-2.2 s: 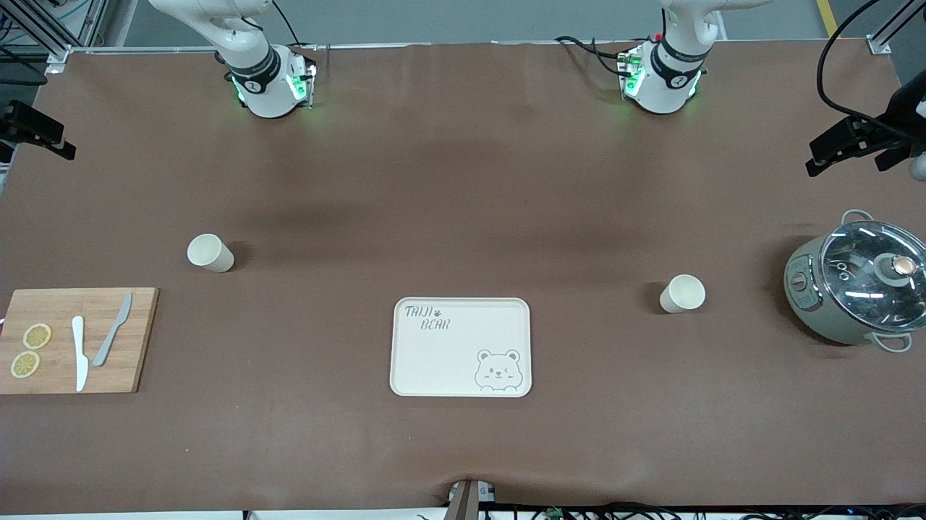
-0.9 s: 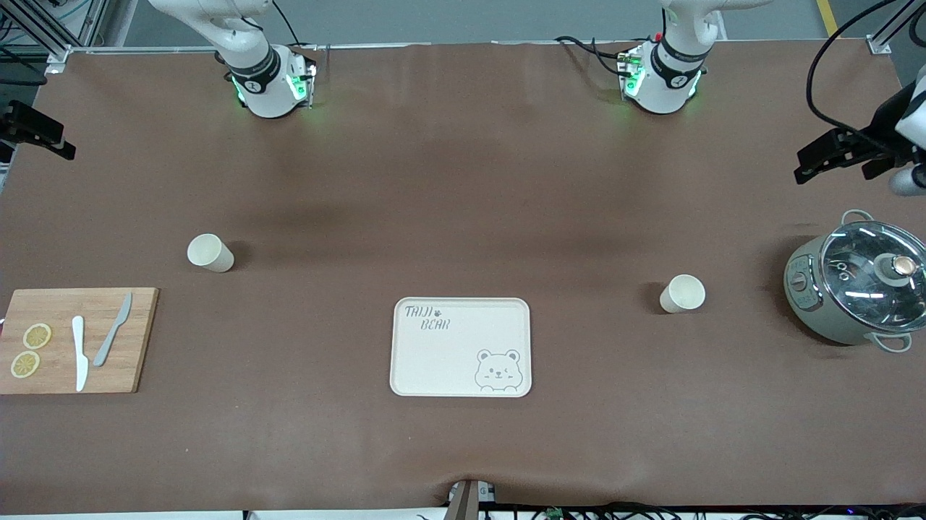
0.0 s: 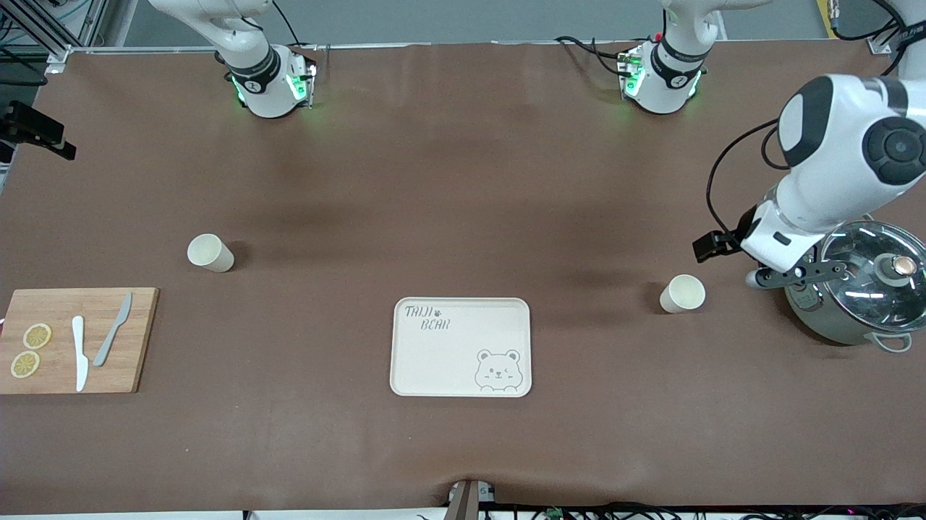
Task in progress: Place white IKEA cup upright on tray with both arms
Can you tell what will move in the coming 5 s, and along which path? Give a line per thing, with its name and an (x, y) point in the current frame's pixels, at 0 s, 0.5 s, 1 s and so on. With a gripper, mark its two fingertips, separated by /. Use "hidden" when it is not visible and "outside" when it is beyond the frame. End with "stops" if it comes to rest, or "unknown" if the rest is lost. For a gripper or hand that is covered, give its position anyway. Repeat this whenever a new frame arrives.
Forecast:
white cup: (681, 293) (681, 293) (681, 293) (681, 293) (682, 293) (686, 293) (686, 303) (660, 311) (625, 322) (573, 330) (538, 332)
robot's left gripper: (700, 258)/(747, 252) (704, 289)/(745, 281) (694, 296)/(733, 288) (688, 298)/(722, 289) (688, 294)/(699, 292) (695, 294)/(697, 294) (695, 306)/(697, 306) (673, 315)/(675, 315) (634, 323)/(636, 323) (576, 331)/(578, 330) (545, 335)/(546, 334)
robot's right gripper: (14, 158)/(73, 155) (13, 158)/(72, 155) (14, 159)/(73, 156) (17, 163)/(76, 160) (17, 163)/(75, 160) (17, 163)/(75, 160) (17, 163)/(75, 160) (17, 163)/(76, 161) (40, 186)/(95, 184) (48, 199)/(99, 199) (79, 237)/(126, 238)

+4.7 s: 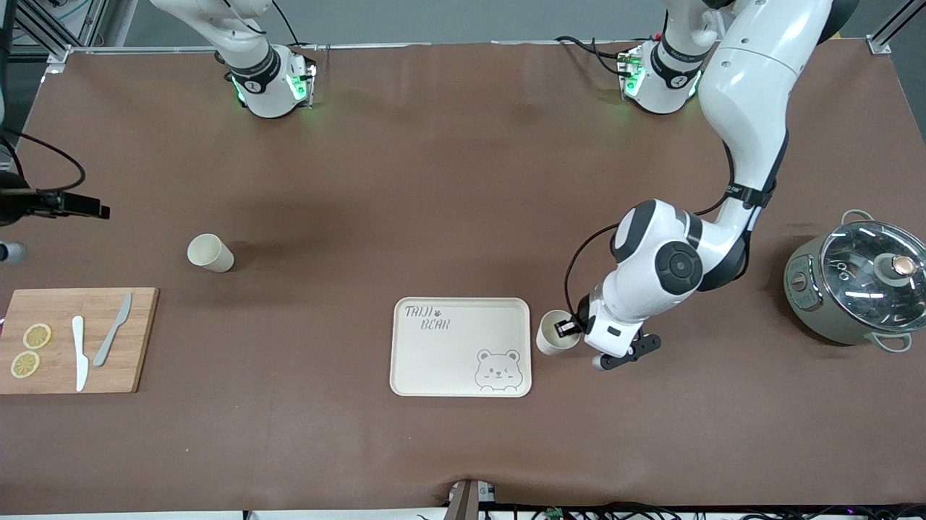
white cup: (556, 332) (530, 332) (515, 328) stops
white cup: (210, 253) (210, 253) (210, 253) (210, 253) (210, 253) (210, 252) (209, 251) (236, 271) (315, 311) (388, 325) (417, 326)
robot's left gripper: (564, 332)/(566, 331) (537, 333)/(538, 332) (525, 327)/(527, 326) (517, 335)/(536, 328) (565, 334)/(607, 316) (658, 308)/(707, 289) (762, 294)/(816, 277) (817, 239)/(878, 223) (844, 189)/(911, 175) (835, 168)/(902, 153) (797, 153)/(857, 143)
robot's right gripper: (58, 213)/(107, 214) (86, 243)/(131, 244) (107, 250)/(150, 250) (137, 259)/(177, 260) (169, 249)/(204, 249) (189, 246)/(200, 246) (192, 245)/(193, 245) (195, 264)/(195, 264) (302, 305)/(303, 305) (384, 316)/(385, 317) (410, 314)/(411, 315)

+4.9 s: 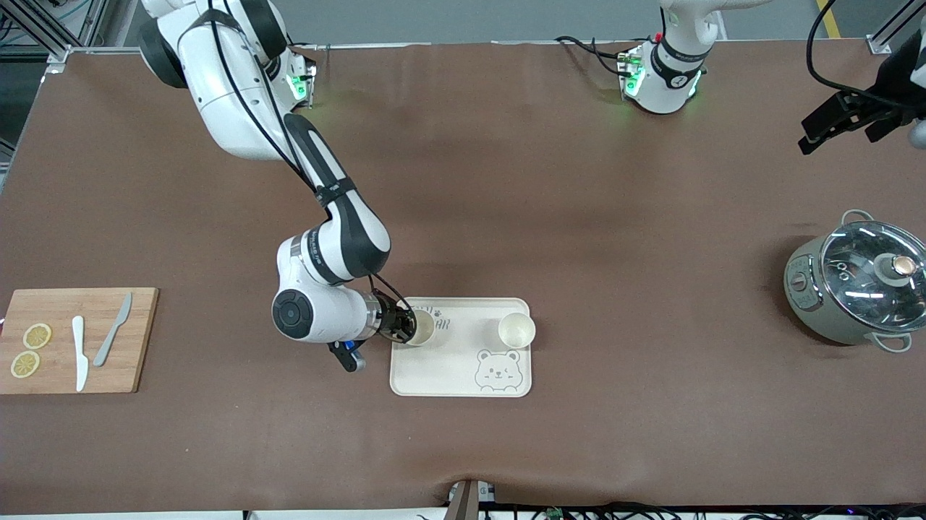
robot's left gripper: (804, 150)/(865, 139) (784, 159)/(845, 152) (787, 155)/(851, 153) (786, 159)/(849, 158) (786, 165)/(849, 163) (787, 164)/(851, 163) (788, 164)/(851, 162) stops
robot's right gripper: (410, 315)/(410, 316) (404, 307)/(415, 320) (365, 299)/(392, 330) (264, 275)/(295, 311) (152, 195)/(188, 231) (66, 174)/(117, 198) (12, 169)/(64, 180) (12, 164)/(65, 172) (22, 161)/(76, 168) (35, 155)/(88, 160) (35, 155)/(88, 161)

